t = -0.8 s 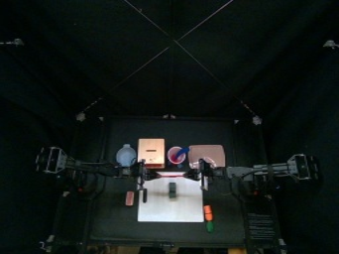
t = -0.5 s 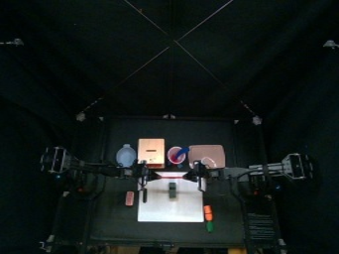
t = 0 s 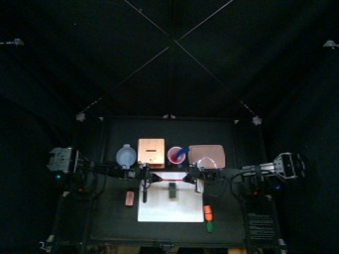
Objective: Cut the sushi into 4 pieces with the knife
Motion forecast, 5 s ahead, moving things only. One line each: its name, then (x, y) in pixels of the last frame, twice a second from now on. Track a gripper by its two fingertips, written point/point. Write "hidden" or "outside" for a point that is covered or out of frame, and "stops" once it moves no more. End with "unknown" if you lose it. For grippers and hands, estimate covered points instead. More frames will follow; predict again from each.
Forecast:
red knife: (173, 180) (172, 185) (173, 184) (174, 184) (174, 185) (174, 186) (174, 187) (174, 185) (174, 182) (175, 187) (175, 190)
robot's left gripper: (160, 178)/(160, 181) (160, 184)/(159, 186) (161, 183)/(161, 186) (163, 184)/(163, 186) (163, 185)/(163, 187) (163, 187)/(163, 190) (164, 187)/(163, 189) (164, 181)/(164, 184) (165, 180)/(164, 183) (163, 187)/(162, 190) (164, 190)/(163, 192)
robot's right gripper: (186, 181)/(186, 180) (185, 185)/(185, 184) (186, 184)/(186, 184) (187, 183)/(187, 182) (187, 183)/(187, 183) (187, 185)/(187, 184) (187, 186)/(187, 186) (187, 183)/(187, 182) (187, 181)/(187, 181) (188, 188)/(188, 187) (188, 190)/(188, 189)

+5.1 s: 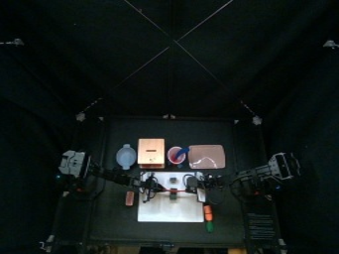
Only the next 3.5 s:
green-filled sushi piece: (173, 190) (174, 186) (174, 185) stops

